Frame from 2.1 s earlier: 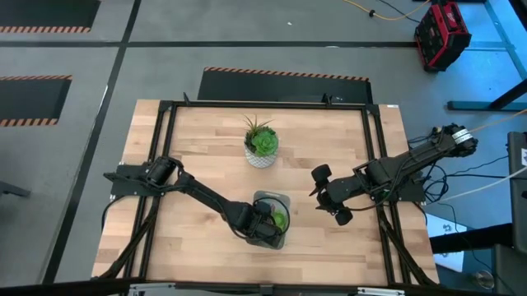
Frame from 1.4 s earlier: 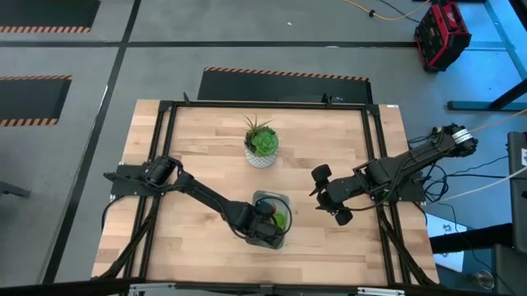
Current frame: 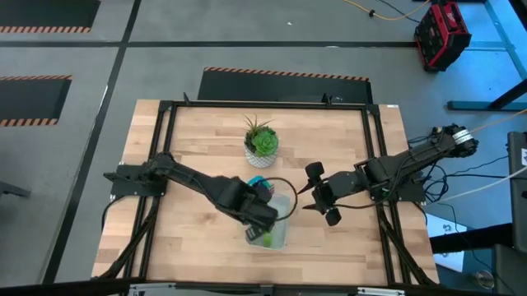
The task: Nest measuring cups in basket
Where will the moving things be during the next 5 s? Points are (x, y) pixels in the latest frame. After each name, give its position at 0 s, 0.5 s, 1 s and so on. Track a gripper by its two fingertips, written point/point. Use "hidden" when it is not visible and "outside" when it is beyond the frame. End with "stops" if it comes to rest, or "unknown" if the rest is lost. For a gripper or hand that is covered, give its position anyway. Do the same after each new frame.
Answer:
stack of colorful measuring cups: (258, 195) (229, 173) (231, 188) (235, 202) (235, 202) (235, 202) (235, 202) (235, 202) (232, 206) (229, 212) (226, 217)
robot's left gripper: (249, 207)/(251, 211) (222, 186)/(225, 189) (234, 211)/(235, 213) (234, 214)/(234, 217) (234, 215)/(235, 217) (234, 215)/(235, 217) (234, 215)/(235, 217) (234, 215)/(235, 217) (234, 215)/(235, 217) (234, 215)/(235, 217) (227, 225)/(228, 227)
robot's right gripper: (302, 207)/(297, 194) (294, 206)/(290, 193) (275, 208)/(271, 196) (268, 210)/(264, 199) (268, 215)/(264, 205) (269, 217)/(266, 206) (269, 215)/(267, 204) (265, 218)/(261, 207) (266, 224)/(257, 216) (270, 227)/(260, 221) (271, 224)/(261, 218)

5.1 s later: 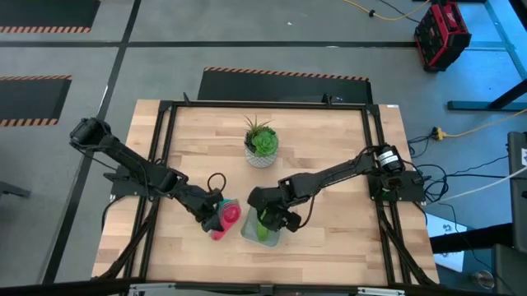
stack of colorful measuring cups: (226, 218) (223, 220) (220, 222) (220, 223) (220, 223) (221, 223) (221, 223) (224, 222) (229, 223) (234, 226) (237, 223)
gray rectangular basket: (265, 217) (265, 217) (265, 217) (265, 217) (270, 218) (272, 219) (271, 218) (271, 218) (273, 218) stops
robot's left gripper: (223, 229)/(224, 231) (216, 234)/(218, 235) (216, 234)/(218, 235) (217, 233)/(218, 235) (217, 233)/(219, 235) (217, 233)/(219, 235) (217, 233)/(219, 235) (220, 230)/(222, 232) (228, 235)/(230, 236) (232, 236)/(234, 238) (233, 232)/(235, 234)
robot's right gripper: (270, 223)/(260, 217) (268, 222)/(260, 213) (263, 220)/(259, 210) (263, 216)/(261, 205) (269, 226)/(262, 217) (273, 223)/(267, 214) (272, 221)/(268, 215) (274, 218)/(274, 217) (281, 219)/(281, 219) stops

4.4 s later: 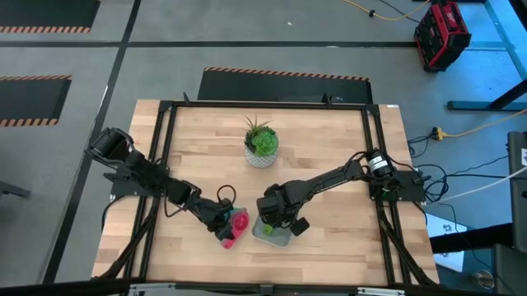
green measuring cup: (271, 221) (271, 221) (271, 221) (271, 221) (272, 220) (274, 220) (275, 216) (267, 211) (259, 200) (253, 183) (252, 183)
robot's right gripper: (284, 216)/(284, 216) (284, 216)/(284, 216) (284, 216)/(283, 216) (284, 216)/(283, 216) (284, 216)/(284, 216) (288, 215)/(288, 215) (287, 212)/(287, 211) (282, 210)/(282, 209) (261, 187)/(261, 186) (263, 174)/(262, 174) (261, 175)/(260, 173)

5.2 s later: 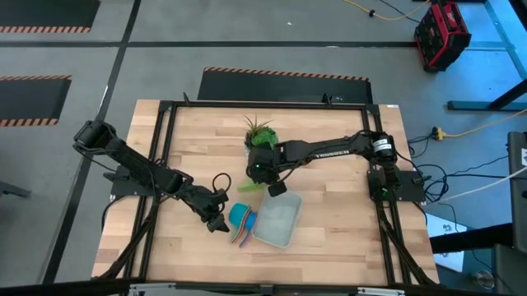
robot's left gripper: (227, 228)/(229, 231) (227, 227)/(230, 231) (227, 227)/(230, 231) (226, 226)/(228, 229) (222, 215)/(225, 219) (224, 211)/(228, 215) (224, 211)/(228, 215) (221, 227)/(224, 231) (228, 235)/(232, 240) (234, 238)/(238, 244) (234, 236)/(239, 243)
robot's right gripper: (262, 177)/(260, 171) (262, 182)/(259, 174) (259, 198)/(255, 191) (265, 212)/(260, 205) (261, 218)/(255, 211) stops

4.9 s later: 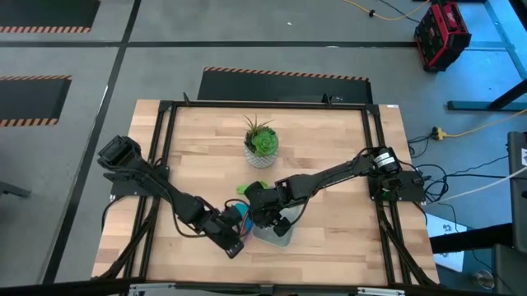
stack of colorful measuring cups: (242, 222) (242, 222) (241, 222) (241, 222) (240, 222) (240, 221) (240, 221) (240, 221) (240, 221) (235, 217) (231, 214)
robot's left gripper: (235, 236)/(239, 242) (231, 234)/(239, 245) (233, 229)/(243, 241) (238, 232)/(248, 244) (240, 232)/(249, 245) (241, 230)/(250, 242) (239, 229)/(248, 241) (240, 230)/(246, 239) (241, 232)/(245, 237) (241, 235)/(243, 238) (231, 233)/(231, 237)
robot's right gripper: (259, 220)/(254, 214) (259, 220)/(254, 214) (260, 220)/(255, 213) (261, 220)/(256, 213) (261, 220)/(256, 213) (262, 220)/(257, 213) (262, 220)/(257, 213) (262, 220)/(257, 213) (264, 219)/(259, 212) (274, 208)/(269, 201) (277, 205)/(272, 197)

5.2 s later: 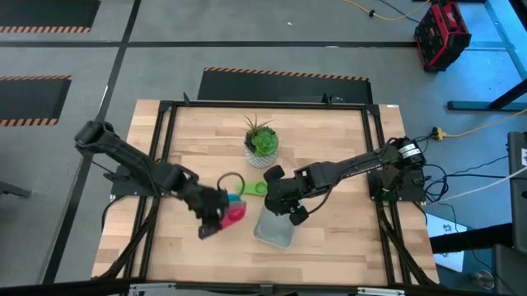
robot's right gripper: (276, 204)/(272, 197) (264, 191)/(261, 183) (260, 183)/(258, 175) stops

